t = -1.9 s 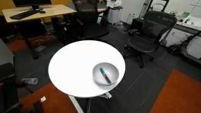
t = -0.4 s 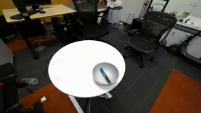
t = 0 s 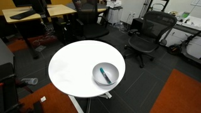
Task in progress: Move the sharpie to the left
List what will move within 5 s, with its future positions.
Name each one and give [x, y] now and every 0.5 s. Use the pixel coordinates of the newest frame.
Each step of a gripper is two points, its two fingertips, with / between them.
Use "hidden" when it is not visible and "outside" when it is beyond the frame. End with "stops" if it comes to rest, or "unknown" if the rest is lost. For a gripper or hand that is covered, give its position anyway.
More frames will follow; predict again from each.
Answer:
gripper: [48, 22]/[48, 17] [62, 25]/[67, 19] [72, 28]/[82, 21] [77, 33]/[91, 26] [82, 40]/[98, 33] [88, 52]/[103, 45] [90, 61]/[105, 54] [92, 66]/[105, 60] [95, 69]/[107, 64] [97, 74]/[109, 68] [100, 76]/[111, 71]

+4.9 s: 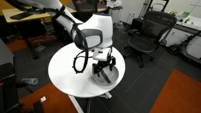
teal and black marker: [106, 76] [106, 76] [106, 76] [106, 76] [107, 72] [108, 60] [101, 50] [86, 49] [70, 53] [64, 59] [65, 67]
gripper: [99, 76]/[110, 70] [101, 78]/[111, 72] [101, 80]/[108, 76] [105, 78]/[107, 77] [106, 75]/[108, 73] [107, 61]/[109, 60] [101, 51]/[103, 50] [85, 51]/[87, 49] [66, 55]/[69, 53] [63, 61]/[66, 59] [64, 69]/[67, 67]

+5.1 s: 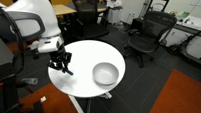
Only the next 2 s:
teal and black marker: [66, 70] [67, 72] [71, 73] [73, 73] [73, 73]
gripper: [64, 72]/[67, 70] [67, 75]/[69, 73] [70, 74]/[72, 72] [69, 75]/[77, 69] [67, 68]/[78, 60]

